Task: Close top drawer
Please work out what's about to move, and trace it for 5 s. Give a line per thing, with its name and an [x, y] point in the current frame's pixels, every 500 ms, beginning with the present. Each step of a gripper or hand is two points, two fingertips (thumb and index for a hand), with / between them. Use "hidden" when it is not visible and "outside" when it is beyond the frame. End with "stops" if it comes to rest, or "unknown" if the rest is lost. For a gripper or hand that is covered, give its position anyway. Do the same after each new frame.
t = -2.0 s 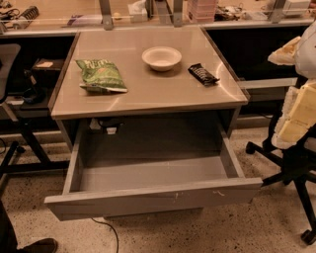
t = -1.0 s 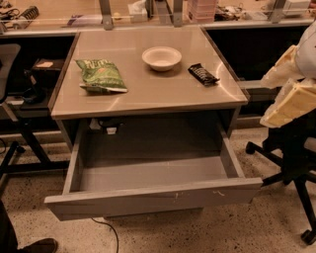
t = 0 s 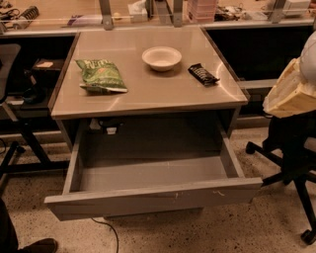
grey top drawer: [154, 163] [154, 163] [154, 163] [154, 163] [154, 163] [154, 163] [154, 163] [154, 163] [153, 160] [152, 155] [151, 150]
robot gripper with yellow padded fingers: [265, 103]/[265, 110] [273, 141]/[274, 148] [275, 175]/[277, 183] [257, 197]/[258, 204] [244, 207]/[246, 214] [238, 210]/[239, 217] [235, 211]/[237, 217] [230, 195]/[231, 200] [227, 187]/[229, 192] [225, 177]/[227, 182] [223, 160]/[225, 164]

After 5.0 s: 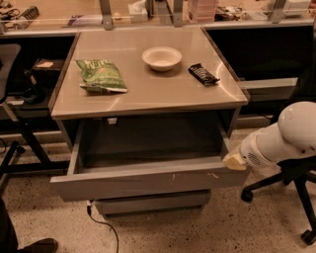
grey top drawer: [151, 150] [151, 150] [151, 150] [151, 150] [151, 150] [149, 142] [148, 132] stops
robot gripper with yellow padded fingers: [223, 160]/[225, 164] [234, 167]/[236, 172] [236, 174]/[238, 179] [231, 175]/[233, 179] [228, 173]/[230, 177] [222, 161]/[224, 165] [214, 144]/[216, 148] [216, 146]/[218, 151] [220, 154]/[223, 158] [218, 151]/[221, 156] [212, 145]/[215, 149]

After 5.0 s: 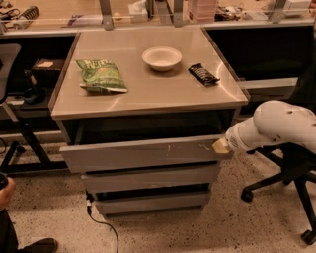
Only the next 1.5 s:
robot gripper with yellow padded fingers: [212, 145]/[215, 149] [209, 140]/[211, 145] [208, 137]/[210, 141] [208, 137]/[210, 141]
human hand: [9, 179]/[1, 190] [6, 171]/[1, 182] outside outside

